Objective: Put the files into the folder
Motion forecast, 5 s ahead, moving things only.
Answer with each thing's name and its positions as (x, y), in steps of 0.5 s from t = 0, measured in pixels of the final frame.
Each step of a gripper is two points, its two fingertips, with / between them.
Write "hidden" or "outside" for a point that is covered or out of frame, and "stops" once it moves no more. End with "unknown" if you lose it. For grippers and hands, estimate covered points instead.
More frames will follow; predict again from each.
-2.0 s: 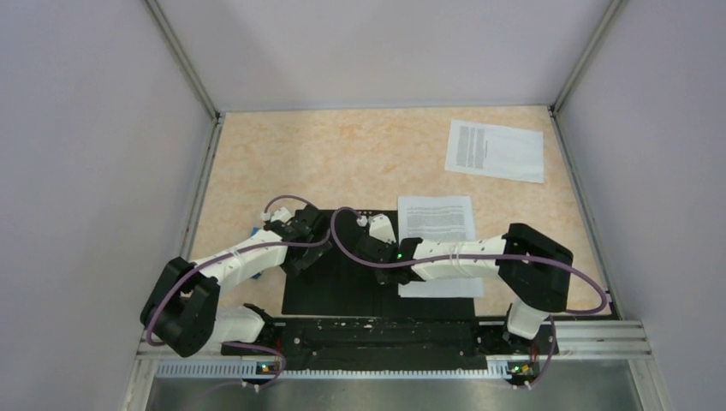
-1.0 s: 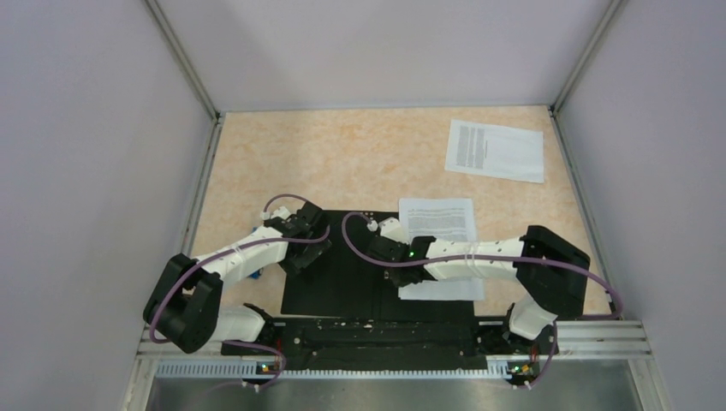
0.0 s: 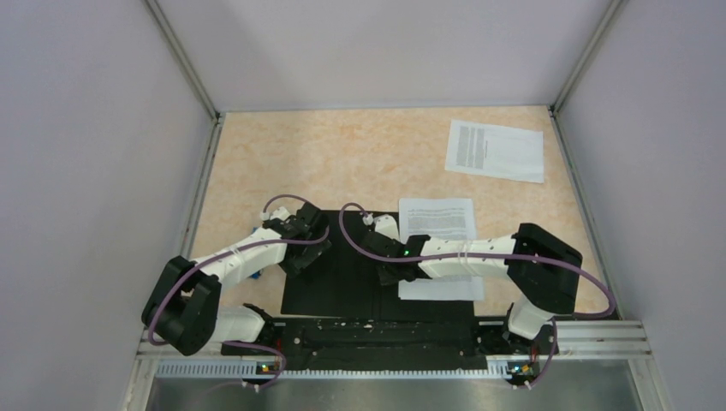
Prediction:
black folder: (378, 263) (378, 263) (378, 263) (378, 263) (378, 263) (378, 263) (378, 263) (378, 263) (379, 261) (368, 248) (366, 244)
fully printed paper sheet: (439, 248) (439, 248) (439, 248) (439, 248) (439, 248) (439, 248) (439, 248) (439, 247) (440, 246) (426, 235) (423, 228)
robot's left gripper: (298, 272)/(321, 252) (298, 272)/(321, 252) (298, 272)/(321, 253) (298, 272)/(321, 253) (299, 269)/(323, 252) (322, 244)/(349, 234) (368, 238)/(390, 238) (390, 252)/(399, 254) (391, 246)/(396, 247) (375, 230)/(379, 230) (377, 229)/(380, 229)
robot's right gripper: (384, 274)/(388, 273) (386, 274)/(388, 273) (388, 275)/(390, 274) (393, 271)/(395, 270) (386, 249)/(406, 244) (423, 234)/(446, 236) (456, 218)/(481, 229) (454, 221)/(479, 232) (454, 222)/(479, 232) (450, 226)/(475, 235) (439, 215)/(466, 224)

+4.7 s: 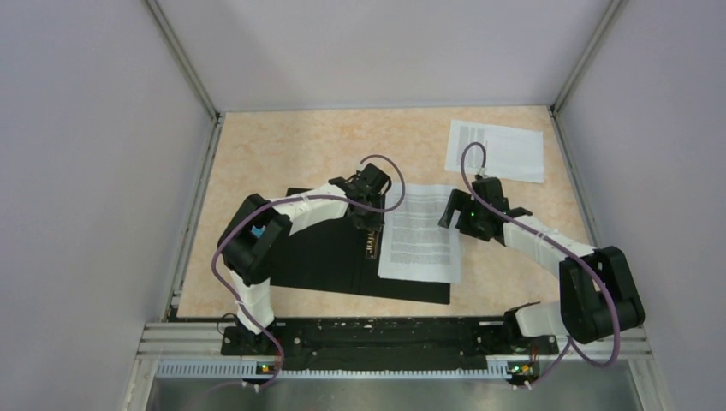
robot's left gripper: (376, 230)/(379, 229) (378, 229)/(381, 228) (378, 227)/(381, 227) (380, 226)/(383, 225) (380, 226)/(383, 225) (380, 226)/(383, 225) (374, 225)/(384, 223) (375, 210)/(387, 208) (369, 203)/(380, 201) (372, 204)/(382, 201) (392, 178)/(407, 173)
robot's right gripper: (441, 222)/(467, 231) (440, 209)/(466, 218) (431, 196)/(458, 203) (425, 199)/(452, 206) (424, 203)/(450, 208) (422, 203)/(450, 207) (436, 177)/(464, 181) (442, 151)/(470, 153) (450, 155)/(469, 158) (462, 169)/(468, 171) (456, 174)/(457, 174)

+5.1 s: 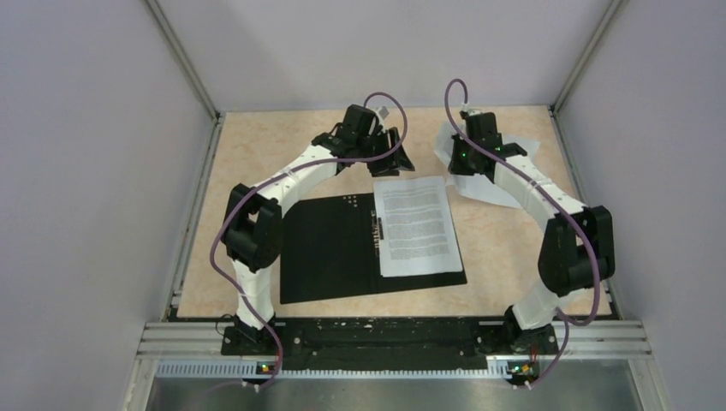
partly printed paper sheet: (488, 165) (466, 185) (461, 190) (460, 185) (436, 167) (417, 146) (417, 172) (421, 191) (421, 207) (430, 216) (423, 220)
robot's left gripper: (399, 174)/(413, 169) (406, 173)/(419, 169) (406, 173)/(416, 170) (419, 172)/(420, 172) (411, 159)/(411, 159) (382, 169)/(382, 169) (364, 192)/(364, 192) (357, 182)/(357, 182) (357, 146)/(373, 164) (345, 179)/(359, 181) (356, 213)/(361, 213)
robot's right gripper: (449, 169)/(451, 169) (429, 188)/(430, 188) (428, 194)/(429, 194) (428, 194)/(430, 194) (419, 147)/(452, 135) (420, 140)/(447, 100) (402, 169)/(411, 132) (406, 194)/(410, 172) (421, 191)/(422, 191) (434, 207)/(435, 207) (436, 204)/(437, 205)

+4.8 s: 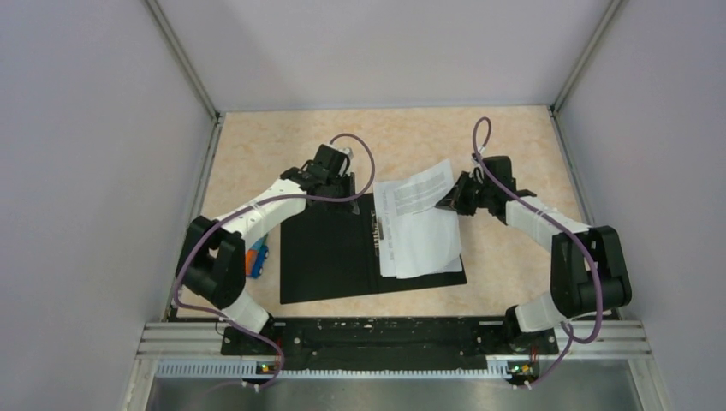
partly printed paper sheet: (424, 219) (419, 221) (416, 223) (416, 225) (416, 226) (416, 226) (416, 226) (416, 226) (416, 227) (417, 230) (417, 233)
robot's left gripper: (352, 212)/(358, 211) (363, 216)/(365, 216) (365, 219)/(366, 218) (365, 219)/(367, 219) (362, 229)/(362, 229) (351, 238)/(351, 238) stops
robot's right gripper: (437, 205)/(437, 205) (431, 202)/(432, 203) (424, 208)/(425, 208) (428, 205)/(452, 211) (436, 178)/(451, 182) (400, 171)/(409, 170) (400, 174)/(406, 174) (399, 176)/(405, 176) (398, 179)/(404, 178) (399, 182)/(405, 182) (399, 185)/(405, 184)

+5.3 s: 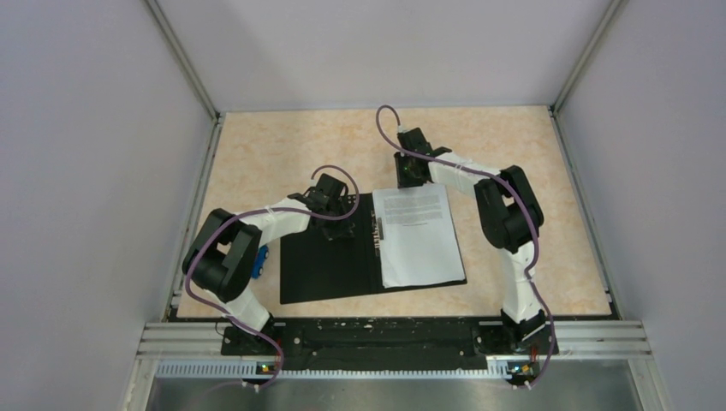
black folder: (371, 243) (371, 243) (371, 243) (371, 243) (371, 243) (371, 243) (371, 243) (374, 241) (380, 238) (387, 234) (388, 233)
fully printed paper sheet: (417, 235) (417, 236) (417, 236) (417, 236) (417, 236) (417, 236) (417, 236) (420, 233) (426, 227) (433, 223) (434, 223)
partly printed paper sheet: (417, 235) (417, 236) (417, 236) (417, 236) (417, 236) (417, 236) (417, 236) (420, 233) (426, 227) (433, 223) (434, 223)
robot's left gripper: (352, 235)/(352, 235) (352, 234)/(352, 234) (347, 233)/(348, 232) (325, 230)/(326, 229) (310, 242)/(312, 241) (307, 242)/(309, 241) (308, 243)/(309, 242) (308, 243)/(309, 242) (311, 247)/(313, 246) (321, 255)/(321, 254) (324, 252)/(325, 252)
robot's right gripper: (398, 186)/(404, 186) (398, 187)/(404, 187) (393, 175)/(410, 174) (386, 213)/(398, 210) (376, 224)/(386, 222) (376, 230)/(385, 228) (378, 231)/(384, 229) (379, 231)/(382, 231) (392, 224)/(394, 223) (398, 222)/(403, 220) (399, 222)/(405, 220)

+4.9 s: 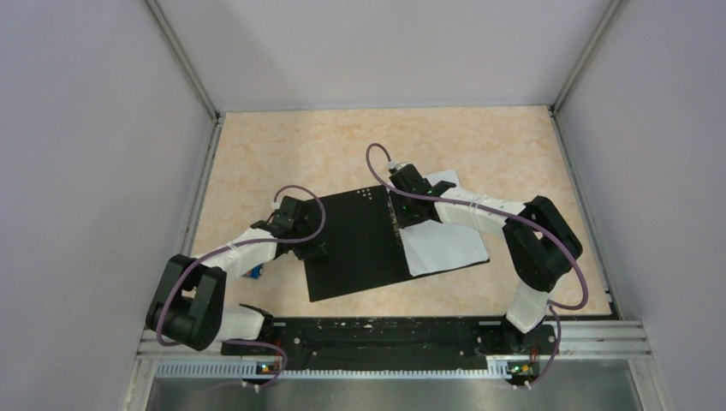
robot's left gripper: (324, 252)/(325, 252) (324, 252)/(324, 251) (324, 251)/(324, 251) (324, 251)/(324, 251) (317, 251)/(320, 250) (294, 254)/(310, 246) (293, 256)/(309, 248) (293, 255)/(309, 246) (293, 255)/(309, 246) stops
robot's right gripper: (398, 222)/(405, 220) (401, 221)/(404, 220) (401, 223)/(404, 222) (406, 229)/(408, 229) (405, 223)/(410, 222) (388, 215)/(392, 213) (391, 219)/(394, 217) (388, 219)/(391, 217) (390, 221)/(391, 219) (397, 226)/(397, 226) (395, 229)/(396, 228)

